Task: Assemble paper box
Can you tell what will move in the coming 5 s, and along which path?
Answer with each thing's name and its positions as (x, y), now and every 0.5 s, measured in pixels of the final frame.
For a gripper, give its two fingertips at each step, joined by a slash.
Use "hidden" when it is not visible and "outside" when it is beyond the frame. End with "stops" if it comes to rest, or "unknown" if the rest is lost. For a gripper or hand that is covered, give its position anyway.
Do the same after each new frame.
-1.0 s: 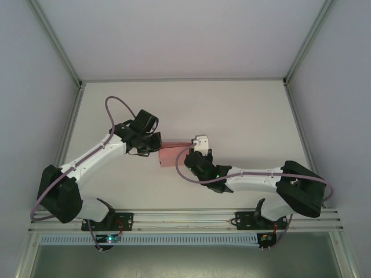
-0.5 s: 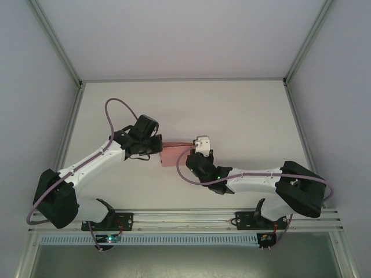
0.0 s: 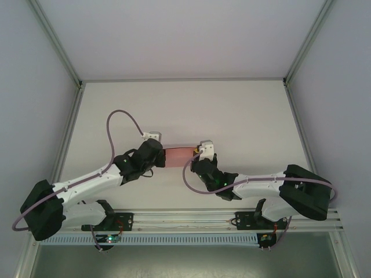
robot's left gripper: (163, 152)/(163, 152) (163, 153)/(163, 153) (164, 153)/(164, 153) (164, 153)/(164, 153) (163, 155)/(167, 156) (160, 159)/(174, 162) (153, 157)/(172, 157) (151, 157)/(164, 150) (159, 154)/(163, 151) (160, 154)/(160, 154) (162, 152)/(162, 152)
robot's right gripper: (196, 150)/(196, 150) (189, 154)/(198, 151) (194, 143)/(207, 142) (195, 146)/(202, 147) (194, 148)/(198, 150) (194, 148)/(197, 150) stops

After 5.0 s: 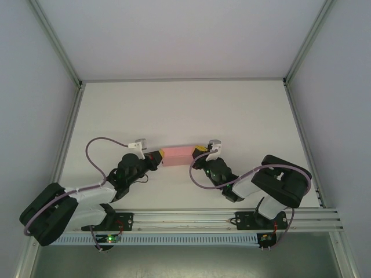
pink paper box: (179, 156) (180, 155) (180, 157) (181, 158) (180, 158) (180, 157) (184, 148) (189, 143) (190, 146) (191, 149) (192, 151)
robot's left gripper: (162, 152)/(162, 152) (160, 151)/(165, 150) (152, 153)/(165, 151) (148, 147)/(167, 145) (127, 148)/(147, 144) (124, 152)/(145, 147) (120, 154)/(141, 149) (120, 155)/(140, 150) (119, 150)/(140, 145) (105, 129)/(126, 125) (104, 136)/(124, 133)
robot's right gripper: (195, 149)/(195, 149) (194, 146)/(196, 146) (195, 147)/(201, 146) (184, 144)/(201, 137) (180, 159)/(182, 138) (182, 162)/(180, 147) (185, 148)/(185, 140) (190, 152)/(191, 141) (195, 153)/(204, 132) (230, 136)/(250, 129) (237, 128)/(256, 123)

